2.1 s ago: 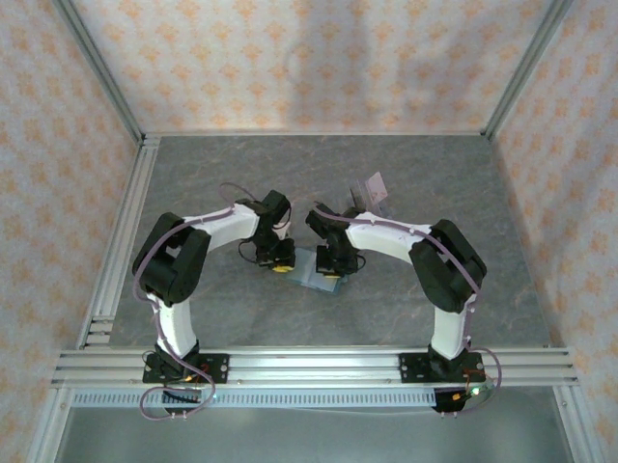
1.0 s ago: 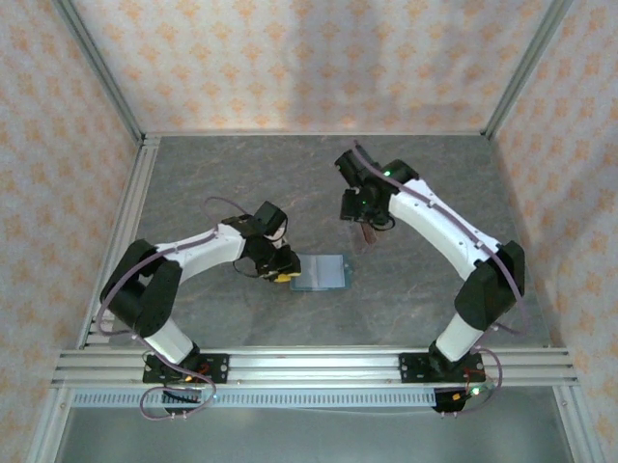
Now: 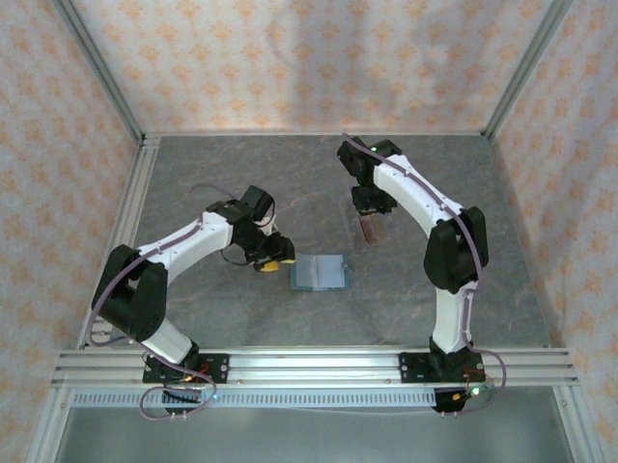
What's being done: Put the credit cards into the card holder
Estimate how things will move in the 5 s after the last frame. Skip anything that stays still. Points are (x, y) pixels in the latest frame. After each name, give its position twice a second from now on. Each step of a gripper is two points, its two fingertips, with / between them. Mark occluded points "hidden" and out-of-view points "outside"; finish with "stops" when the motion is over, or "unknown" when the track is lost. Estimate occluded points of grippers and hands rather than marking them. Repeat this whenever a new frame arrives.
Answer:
blue credit card: (377, 213) (377, 213) (377, 213) (375, 214) (373, 216) (346, 236) (327, 255) (324, 260) (322, 260) (319, 262) (316, 268)
robot's left gripper: (278, 266)/(292, 261) (277, 270)/(291, 265) (276, 269)/(290, 264) (274, 268)/(289, 263) (274, 262)/(289, 260) (284, 264)/(297, 265) (278, 270)/(289, 271) stops
robot's right gripper: (373, 212)/(382, 211) (376, 212)/(383, 211) (380, 212)/(385, 211) (382, 211)/(382, 211) (388, 193)/(389, 193) (346, 234)/(346, 234) (331, 257)/(332, 257) (325, 251)/(325, 251) (327, 258)/(328, 258) (323, 258)/(324, 258) (319, 262)/(319, 262)

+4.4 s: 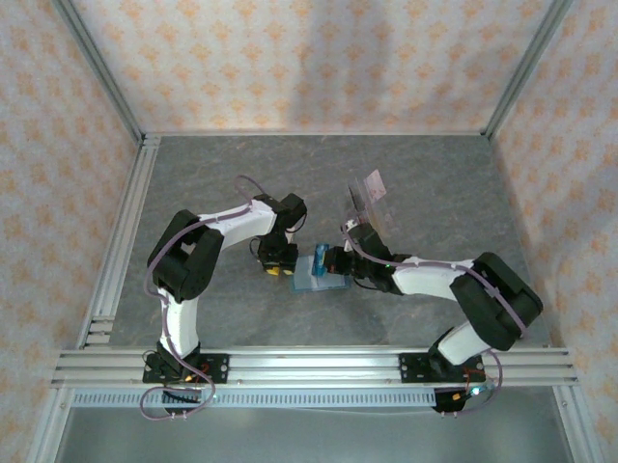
blue credit card: (320, 260) (317, 267) (314, 273) (307, 274) (303, 274) (302, 274) (309, 274) (313, 274) stops
robot's left gripper: (278, 273)/(287, 273) (277, 273)/(287, 274) (277, 273)/(286, 273) (277, 273)/(286, 274) (277, 273)/(286, 274) (277, 273)/(286, 273) (277, 273)/(286, 273) (277, 273)/(286, 272) (284, 271)/(296, 270) (292, 278)/(303, 277) (292, 279)/(302, 278)
robot's right gripper: (325, 258)/(325, 258) (320, 260)/(320, 260) (320, 272)/(320, 272) (315, 272)/(315, 272) (311, 272)/(311, 272) (307, 271)/(312, 271) (307, 267)/(321, 269) (312, 256)/(324, 257) (334, 251)/(343, 251) (338, 258)/(347, 256) (339, 257)/(351, 254)

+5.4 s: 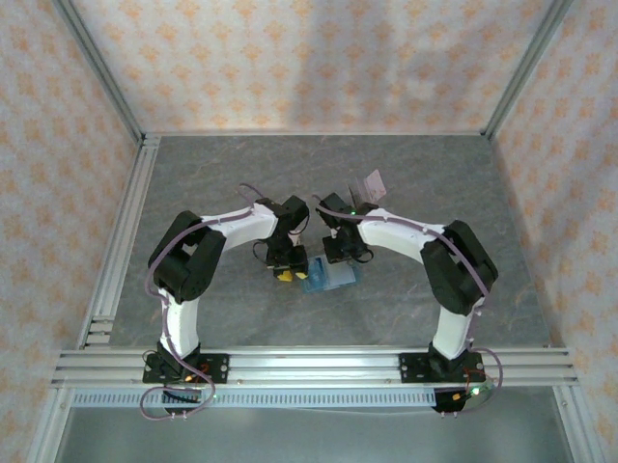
robot's left gripper: (291, 279)/(302, 278) (291, 279)/(302, 278) (291, 279)/(302, 278) (291, 279)/(302, 278) (291, 278)/(301, 277) (270, 272)/(284, 271) (280, 261)/(299, 259) (289, 271)/(307, 270) stops
robot's right gripper: (334, 257)/(345, 254) (335, 260)/(341, 258) (337, 258)/(337, 258) (324, 259)/(324, 259) (308, 260)/(317, 261) (292, 254)/(303, 258) (317, 209)/(325, 212) (366, 204)/(378, 205) (366, 216)/(375, 216) (368, 220)/(371, 219) (375, 219)/(375, 219)

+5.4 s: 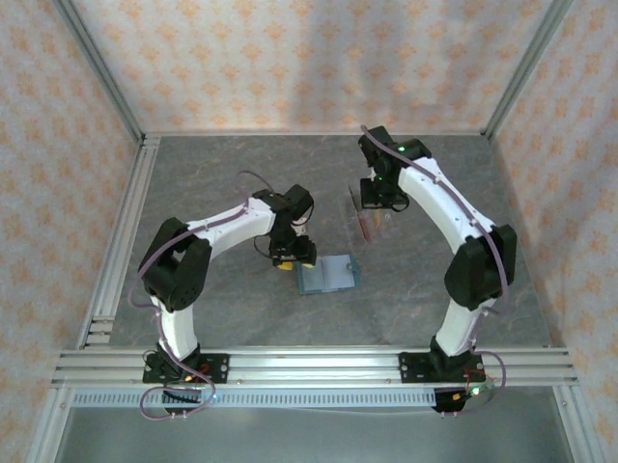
orange credit card: (377, 215) (346, 235) (332, 248) (326, 254) (327, 253) (325, 260) (324, 267) (323, 275) (320, 275) stops
robot's left gripper: (292, 267)/(310, 266) (292, 274)/(307, 274) (291, 276)/(305, 276) (291, 276)/(305, 276) (291, 276)/(305, 276) (290, 276)/(305, 276) (290, 277)/(304, 277) (290, 277)/(304, 277) (290, 277)/(304, 277) (290, 277)/(304, 277) (291, 270)/(295, 269)
robot's right gripper: (377, 205)/(377, 205) (349, 232)/(349, 232) (332, 252)/(332, 252) (329, 250)/(329, 250) (332, 252)/(332, 252) (329, 256)/(330, 256) (331, 267)/(331, 267) (331, 276)/(332, 276) (328, 272)/(328, 272) stops

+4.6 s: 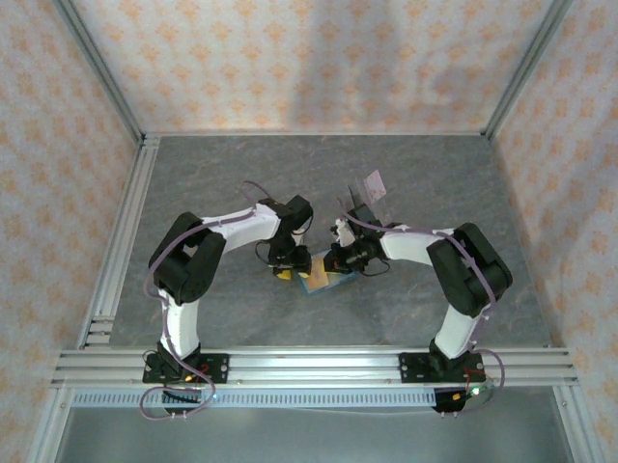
robot's right gripper: (324, 270)/(324, 270) (325, 273)/(325, 273) (327, 280)/(327, 280) (326, 278)/(326, 278) (324, 277)/(324, 277) (323, 277)/(323, 277) (320, 278)/(320, 278) (318, 274)/(326, 275) (322, 253)/(334, 254) (352, 207)/(367, 205) (350, 225)/(361, 224)

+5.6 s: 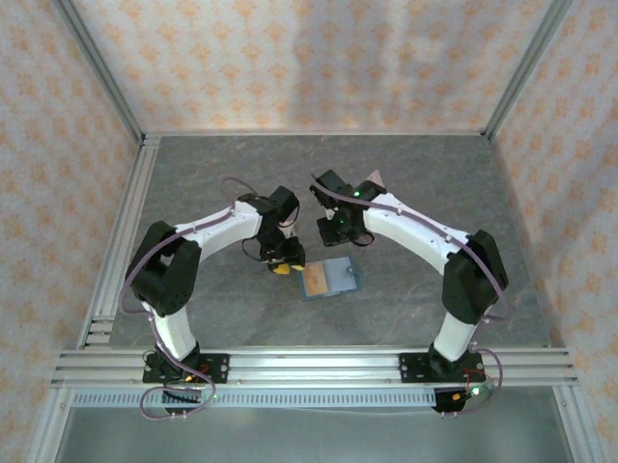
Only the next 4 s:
robot's left gripper: (289, 271)/(301, 269) (289, 271)/(300, 269) (288, 272)/(300, 270) (292, 282)/(303, 280) (292, 283)/(302, 281) (291, 282)/(301, 280) (277, 275)/(288, 272) (272, 274)/(283, 270) (277, 277)/(288, 273)
robot's right gripper: (330, 239)/(340, 236) (330, 265)/(341, 262) (334, 266)/(343, 264) (333, 266)/(334, 266) (323, 265)/(323, 265) (308, 268)/(318, 269) (293, 259)/(302, 262) (316, 238)/(324, 239) (336, 256)/(350, 258)

